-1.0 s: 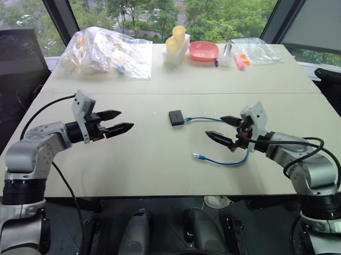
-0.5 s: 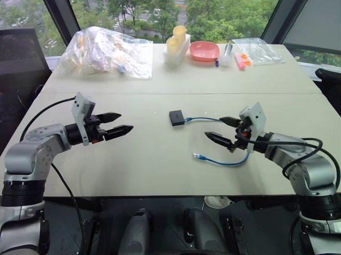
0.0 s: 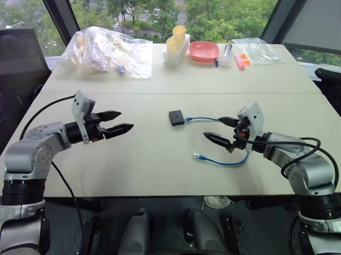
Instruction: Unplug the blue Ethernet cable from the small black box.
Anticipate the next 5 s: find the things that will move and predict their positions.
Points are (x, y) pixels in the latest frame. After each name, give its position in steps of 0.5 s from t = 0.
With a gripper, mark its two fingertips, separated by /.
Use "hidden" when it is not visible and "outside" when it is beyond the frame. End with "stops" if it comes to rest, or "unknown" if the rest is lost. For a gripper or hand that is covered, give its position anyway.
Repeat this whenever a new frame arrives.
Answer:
small black box: (176, 118) (176, 118) (176, 118) (176, 104) (169, 92) (164, 88) (160, 89) (159, 85) (159, 82) (161, 85) (161, 83)
blue Ethernet cable: (223, 140) (223, 140) (223, 140) (220, 135) (215, 130) (212, 129) (210, 128) (212, 125) (214, 121) (215, 123) (224, 123)
left gripper: (121, 113)/(134, 125) (133, 122)/(135, 140) (129, 127)/(135, 144) (128, 102)/(136, 114) (140, 83)/(146, 88) (153, 83)/(156, 87) (159, 85)/(162, 87) (160, 81)/(162, 81) (160, 78)/(163, 74) (163, 81)/(166, 78) (164, 80)/(166, 76)
right gripper: (217, 119)/(202, 133) (191, 108)/(183, 126) (190, 113)/(184, 130) (189, 104)/(187, 111) (182, 95)/(182, 98) (178, 92)/(178, 95) (174, 92)/(173, 96) (176, 89)/(175, 92) (178, 86)/(176, 89) (172, 89)/(169, 87) (175, 86)/(173, 83)

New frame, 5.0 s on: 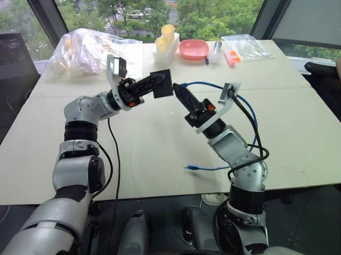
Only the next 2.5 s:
small black box: (161, 83) (158, 81) (165, 99) (175, 99) (172, 111) (180, 122)
blue Ethernet cable: (224, 123) (224, 123) (244, 136) (240, 147) stops
left gripper: (164, 80)/(166, 76) (160, 77)/(162, 73) (166, 94)/(169, 97) (175, 94)/(181, 98) (164, 96)/(177, 106) (134, 92)/(150, 105)
right gripper: (175, 86)/(173, 83) (186, 81)/(184, 79) (220, 95)/(216, 95) (231, 109)/(208, 122) (224, 113)/(202, 123) (226, 123)/(207, 127)

